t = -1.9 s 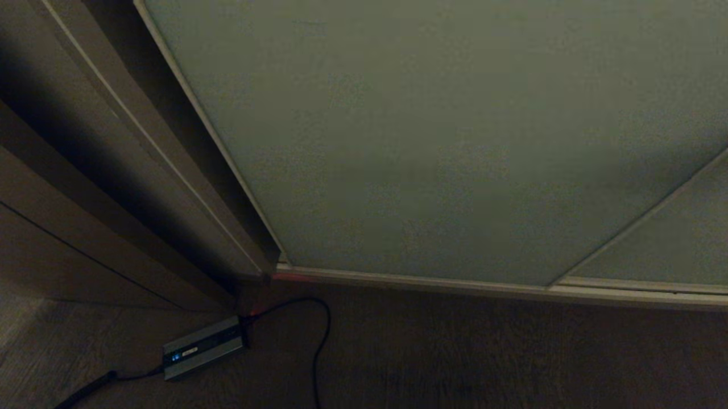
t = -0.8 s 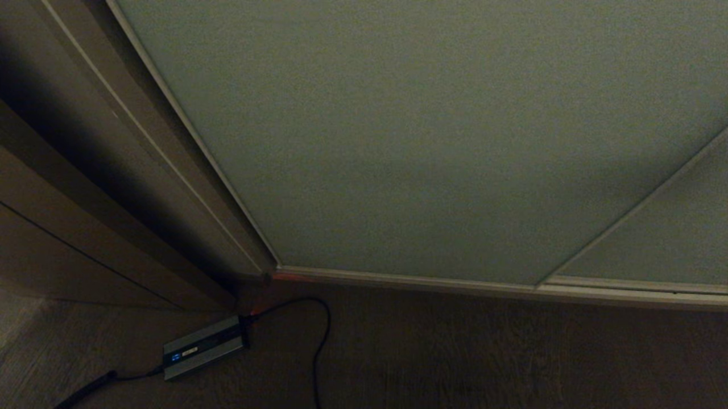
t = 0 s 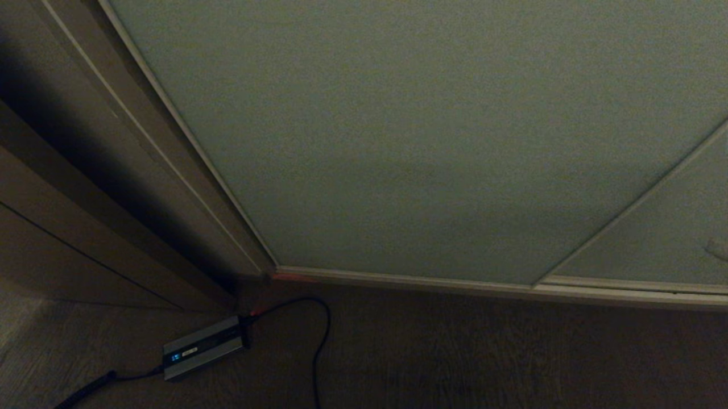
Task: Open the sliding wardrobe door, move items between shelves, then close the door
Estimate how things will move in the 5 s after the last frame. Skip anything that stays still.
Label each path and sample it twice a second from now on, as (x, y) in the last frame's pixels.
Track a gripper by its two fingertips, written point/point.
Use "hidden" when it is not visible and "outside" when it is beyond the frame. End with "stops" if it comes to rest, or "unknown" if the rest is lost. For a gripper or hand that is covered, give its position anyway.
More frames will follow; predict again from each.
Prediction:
robot's right gripper: (720, 234)/(721, 234) outside outside stops

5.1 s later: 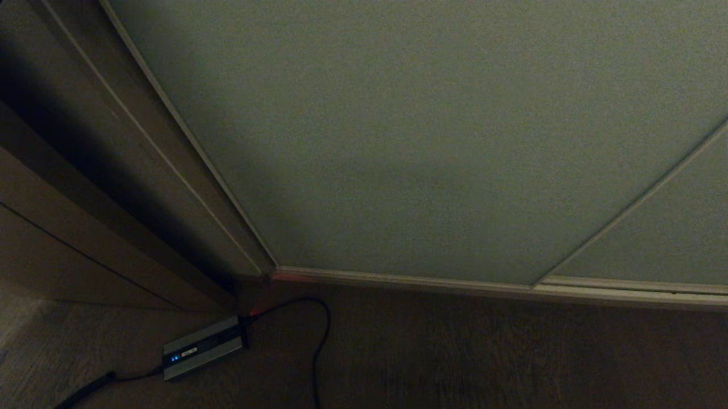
pale green sliding wardrobe door: (425, 125) (430, 126) (443, 127) (454, 129) (471, 132) (508, 138) (543, 144) (571, 149) (594, 156) (616, 165) (636, 175)
robot's left gripper: outside outside outside outside outside outside outside (50, 111)/(51, 110) (21, 395)/(23, 395) outside outside

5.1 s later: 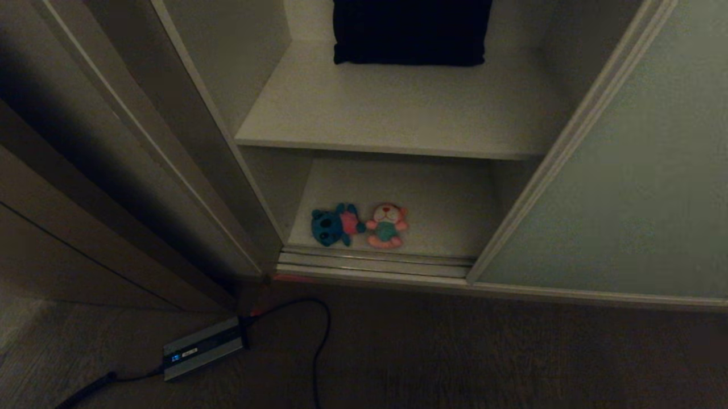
pale green sliding wardrobe door: (640, 177) (651, 189) (657, 203) (660, 202) (664, 196) (667, 188) (670, 180) stops
blue plush koala with pink shirt: (336, 224) (335, 216) (332, 197) (328, 177) (322, 155) (317, 130) (311, 108) (307, 97) stops
robot's left gripper: outside outside outside outside outside outside outside outside (48, 357)/(49, 358) (191, 257)/(192, 258) (252, 208)/(253, 208)

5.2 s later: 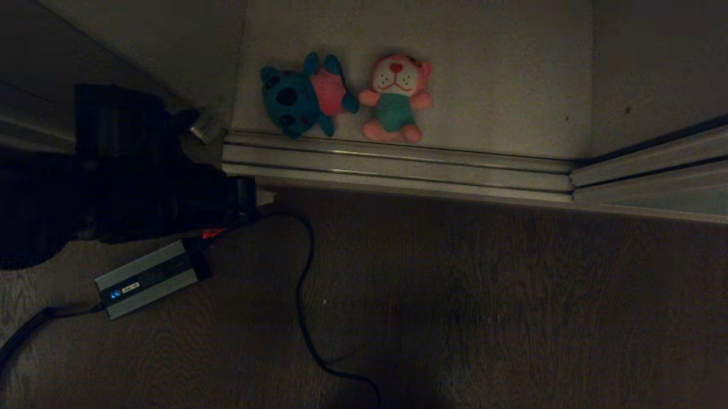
blue plush koala with pink shirt: (307, 97) (307, 97) (307, 97) (307, 93) (306, 89) (307, 88) (307, 90) (308, 91) (296, 66) (286, 79) (242, 133)
robot's left gripper: (265, 191)/(265, 191) (282, 161)/(310, 156) (294, 138)/(333, 128) (299, 125)/(341, 112) (299, 121)/(343, 106) (313, 114)/(331, 108) (324, 108)/(324, 107) (316, 114)/(317, 114) (302, 86)/(303, 86) (291, 104)/(292, 104) (229, 163)/(230, 163)

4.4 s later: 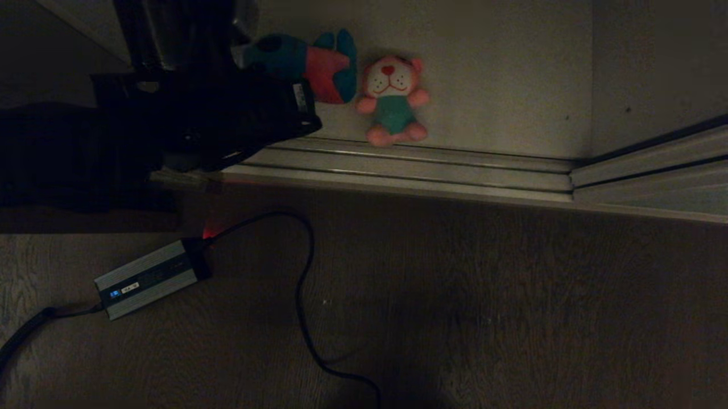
pale green sliding wardrobe door: (671, 176) (671, 176) (671, 176) (671, 176) (671, 176) (671, 176) (671, 179) (669, 188) (667, 198) (665, 203) (663, 206)
blue plush koala with pink shirt: (295, 68) (253, 120) (189, 187) (123, 254) (65, 312) (41, 321) (31, 314) (32, 318) (28, 310) (23, 293) (21, 279)
robot's left gripper: (297, 94)/(298, 94) (243, 146)/(244, 146) (141, 204)/(142, 205) (40, 277)/(41, 277) outside outside outside outside outside outside outside

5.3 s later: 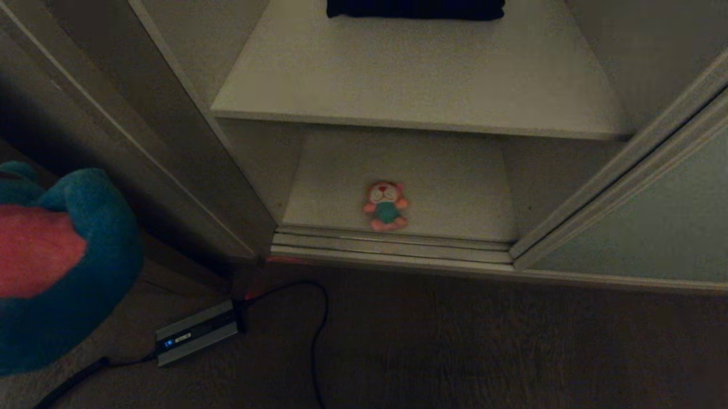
blue plush koala with pink shirt: (20, 261) (36, 216) (75, 83) (200, 73) (255, 72) (275, 75) (292, 80) (301, 88) (299, 81) (297, 72) (311, 91)
robot's left gripper: outside outside (6, 108)/(7, 108) (186, 78)/(187, 78) (256, 87)/(256, 87) (275, 102)/(276, 102) (286, 96)/(287, 96) (294, 106)/(294, 106) (289, 92)/(290, 92) (290, 88)/(291, 88) (281, 92)/(305, 94)

